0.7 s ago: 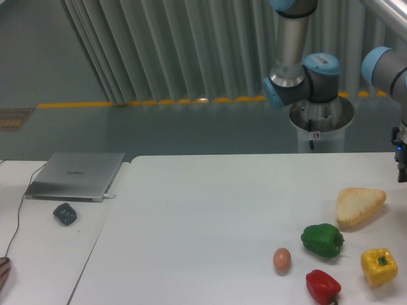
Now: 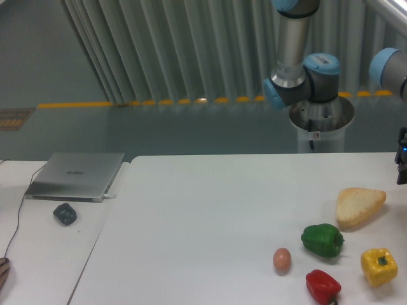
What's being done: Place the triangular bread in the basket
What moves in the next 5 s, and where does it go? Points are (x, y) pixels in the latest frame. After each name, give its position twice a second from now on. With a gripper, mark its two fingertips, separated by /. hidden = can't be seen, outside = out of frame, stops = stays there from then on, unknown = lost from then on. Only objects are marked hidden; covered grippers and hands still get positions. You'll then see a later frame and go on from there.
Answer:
gripper: outside/(401, 182) outside/(401, 187) outside/(395, 189) outside/(393, 191) (406, 221)/(378, 197) (393, 231)/(365, 208) (392, 211)/(367, 189) (383, 207)/(362, 182) (371, 212)/(353, 187) (368, 216)/(346, 193) (367, 219)/(339, 200)

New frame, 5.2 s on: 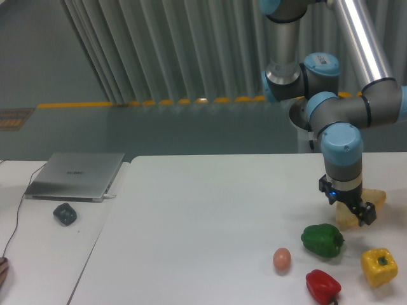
triangular bread: (359, 207) (359, 207) (364, 206) (365, 207) (375, 200) hidden hidden hidden hidden hidden hidden
gripper: (363, 221)/(335, 202) (357, 223)/(332, 205) (354, 218)/(344, 210) (349, 213)/(349, 213) (357, 203)/(357, 203) (381, 198)/(381, 198) outside outside outside outside outside

